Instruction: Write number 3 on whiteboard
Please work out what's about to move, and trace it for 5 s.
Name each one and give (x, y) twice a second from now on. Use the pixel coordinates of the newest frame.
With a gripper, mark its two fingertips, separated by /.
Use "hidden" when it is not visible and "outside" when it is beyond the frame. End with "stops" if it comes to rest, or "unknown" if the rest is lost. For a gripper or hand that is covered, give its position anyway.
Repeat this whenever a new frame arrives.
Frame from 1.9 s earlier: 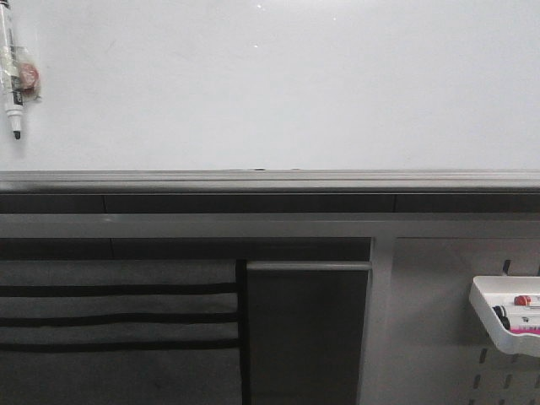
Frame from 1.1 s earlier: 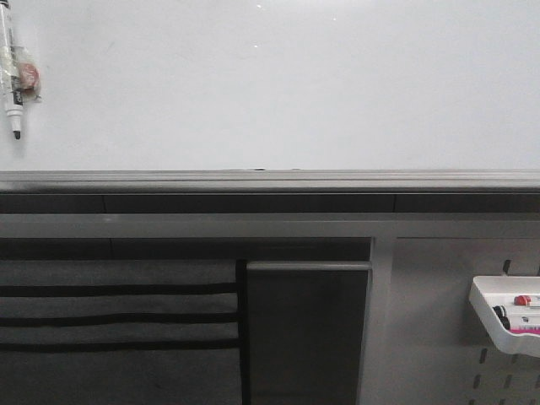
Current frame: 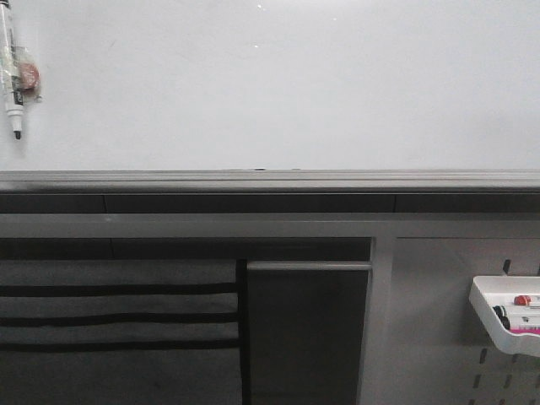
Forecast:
black whiteboard marker with taped red magnet: (12, 68) (12, 68) (12, 68) (12, 68) (12, 68) (12, 68) (12, 68) (12, 68) (12, 68) (22, 68) (67, 50)
left gripper: outside outside outside outside outside outside outside (51, 104)/(51, 56) (35, 102)/(50, 55) (25, 112)/(36, 68) (28, 116)/(22, 68)

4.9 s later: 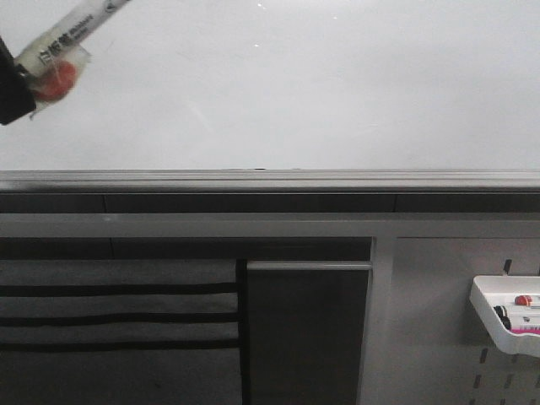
black whiteboard marker with taped red magnet: (56, 47) (113, 61) (110, 62) (113, 58) (116, 53) (118, 55) (169, 61) (359, 24) (472, 2) hidden (326, 20)
left gripper: (20, 110)/(12, 68) (59, 143)/(62, 72) (56, 145)/(59, 74) (60, 140)/(62, 69) (65, 135)/(66, 63) (66, 137)/(67, 64) (35, 164)/(64, 91) outside outside outside outside
right gripper: outside (371, 8)/(390, 8) (127, 68)/(201, 62) (133, 58)/(186, 57) (139, 49)/(172, 51) (140, 51)/(174, 52) (189, 57)/(218, 57) outside outside outside (344, 11)/(361, 13)

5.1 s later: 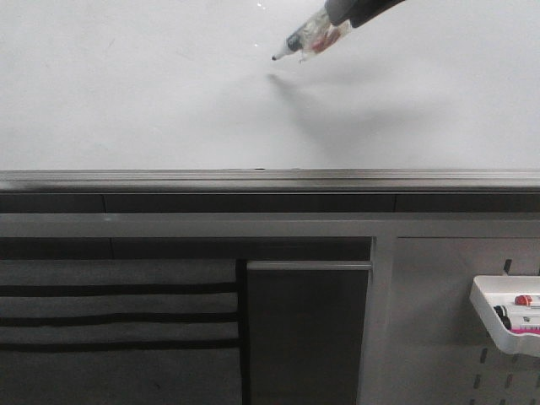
black whiteboard marker with taped red magnet: (323, 25) (331, 81) (339, 121) (353, 36) (380, 12) (364, 19) (364, 19) (239, 31) (81, 48) (37, 62) (28, 73)
left gripper: outside outside outside outside (17, 55)/(12, 7) (300, 138)/(278, 46) (317, 91)/(305, 30) (211, 91)/(200, 44) (75, 98)/(65, 41) (39, 107)/(35, 45) (35, 114)/(38, 56)
right gripper: (332, 16)/(354, 20) (337, 73)/(359, 76) (343, 113)/(365, 116) outside (447, 8)/(464, 5) (434, 13)/(454, 8) (434, 13)/(454, 8) outside outside outside outside

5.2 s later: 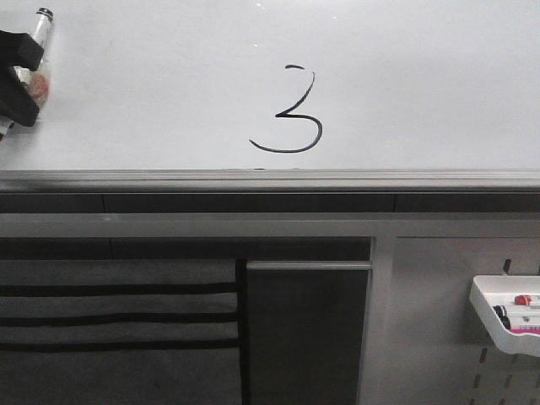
left gripper: (34, 116)/(39, 61) (46, 117)/(38, 62) outside outside outside outside outside outside outside outside outside

